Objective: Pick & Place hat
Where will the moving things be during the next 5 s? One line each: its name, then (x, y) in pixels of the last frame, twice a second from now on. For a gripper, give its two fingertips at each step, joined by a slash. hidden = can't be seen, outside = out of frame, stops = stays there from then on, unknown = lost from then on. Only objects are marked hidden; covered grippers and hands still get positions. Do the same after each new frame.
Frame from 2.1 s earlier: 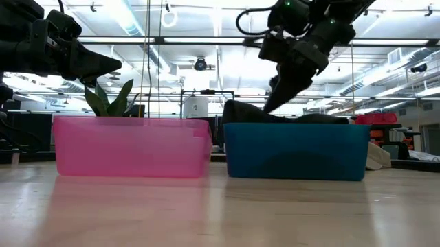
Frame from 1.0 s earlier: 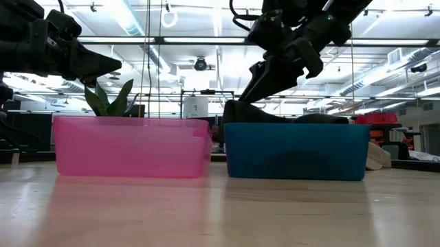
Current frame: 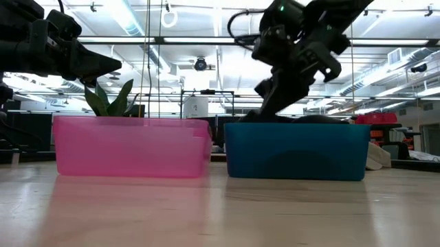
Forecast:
black baseball cap: (291, 134) (292, 141) (288, 123) (287, 100) (287, 101) (283, 118) (285, 122) (287, 127) (289, 130) stops
teal plastic bin: (296, 151) (296, 151) (296, 151) (292, 151) (287, 151) (287, 151) (291, 151) (295, 151) stops
robot's right gripper: (262, 119)/(262, 119) (263, 135)/(262, 135) (258, 95)/(258, 96) (266, 42)/(266, 43) (273, 69)/(273, 70) (260, 97)/(259, 97) (261, 121)/(261, 122) (266, 118)/(262, 124) (269, 85)/(265, 92) (273, 135)/(277, 137) (279, 142)/(281, 145)

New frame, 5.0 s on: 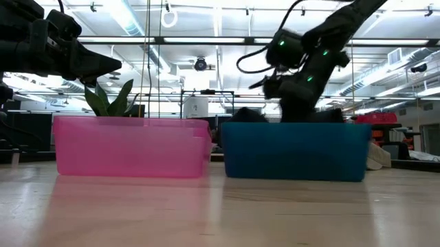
teal plastic bin: (296, 152) (306, 152) stops
robot's left gripper: (121, 64)/(120, 64) (121, 64)/(120, 64) (121, 64)/(120, 63) (122, 57)/(121, 56) (122, 53)/(122, 51) (121, 46)/(120, 44) outside outside outside outside outside
robot's right gripper: (279, 142)/(281, 145) (267, 75)/(268, 83) (263, 56)/(264, 66) (303, 29)/(297, 40) (332, 33)/(325, 43) (336, 39)/(329, 47) (339, 68)/(331, 70) (340, 95)/(333, 91) (340, 110)/(334, 105) stops

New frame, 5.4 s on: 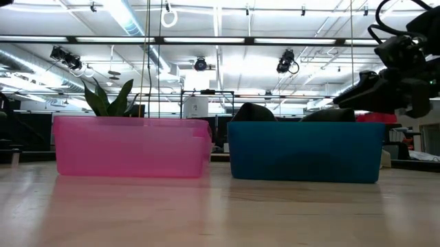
dark gray baseball cap: hidden hidden hidden hidden hidden hidden (58, 48) (104, 49) (145, 39) (186, 29) (151, 31)
robot's left gripper: outside outside outside outside outside outside (7, 36)/(7, 36) (86, 47)/(86, 47) (147, 20)/(147, 20) (155, 34)/(155, 34) (127, 34)/(127, 34)
robot's right gripper: (338, 106)/(332, 101) (336, 101)/(331, 98) (336, 101)/(332, 98) (336, 100)/(331, 97) (336, 100)/(331, 97) (334, 91)/(329, 89) (333, 90)/(329, 89) (330, 65)/(328, 75) outside/(327, 17) (311, 8)/(301, 29) outside/(258, 8)

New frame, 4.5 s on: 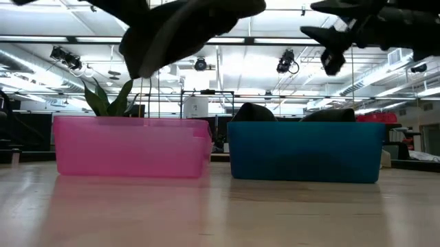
dark gray baseball cap: (186, 29) (151, 31) (137, 29) (142, 31) (147, 32) (151, 34) (207, 49) (263, 63) (278, 84) (284, 106) (287, 119)
robot's left gripper: (155, 34)/(155, 34) (127, 34)/(127, 34) (119, 27)/(118, 27) (127, 33)/(127, 33) (130, 34)/(130, 34) (141, 34)/(137, 35) (162, 16)/(145, 16) outside outside outside outside
robot's right gripper: (311, 8)/(301, 29) outside/(258, 8) outside outside/(191, 11) (216, 2)/(206, 30) (222, 23)/(221, 24) (240, 46)/(240, 46) (292, 47)/(292, 47) (314, 87)/(314, 87) (312, 100)/(312, 100) (322, 127)/(322, 127)

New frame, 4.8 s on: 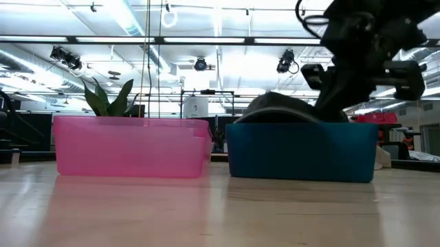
black baseball cap: (292, 132) (292, 131) (291, 131) (291, 130) (302, 133) (307, 134) (308, 134) hidden hidden hidden hidden
dark gray baseball cap: (287, 119) (288, 118) (288, 117) (288, 115) (300, 125) (304, 127) (305, 125) (303, 126) (304, 131) (302, 128) (302, 126)
teal plastic bin: (302, 152) (301, 152) (300, 152) (298, 152) (309, 152) (316, 152) stops
robot's left gripper: outside outside outside outside outside outside outside outside outside (133, 0)/outside (159, 25)/(161, 25)
robot's right gripper: (320, 120)/(319, 120) (314, 110)/(311, 110) (294, 59)/(286, 64) (248, 70)/(248, 74) (258, 121)/(258, 122) (256, 137)/(256, 138) (274, 80)/(273, 84) (334, 110)/(332, 113) (328, 146)/(327, 148) (315, 120)/(314, 124) (297, 97)/(297, 103)

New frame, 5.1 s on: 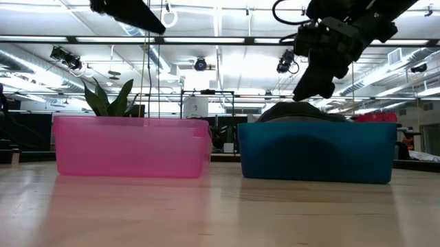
robot's left gripper: (165, 32)/(165, 30) (146, 49)/(145, 45) (142, 54)/(138, 47) (139, 70)/(138, 65) (127, 55)/(123, 49) (120, 55)/(114, 48) (120, 64)/(114, 60) (119, 65)/(112, 60) (120, 61)/(113, 57) stops
robot's right gripper: (295, 94)/(295, 99) (293, 90)/(292, 95) (291, 90)/(290, 95) (295, 94)/(295, 99) (296, 94)/(295, 99) (293, 95)/(293, 100) (298, 102)/(298, 106) (308, 104)/(310, 107) (318, 100)/(322, 101) (324, 111)/(329, 111) (337, 133)/(342, 133)

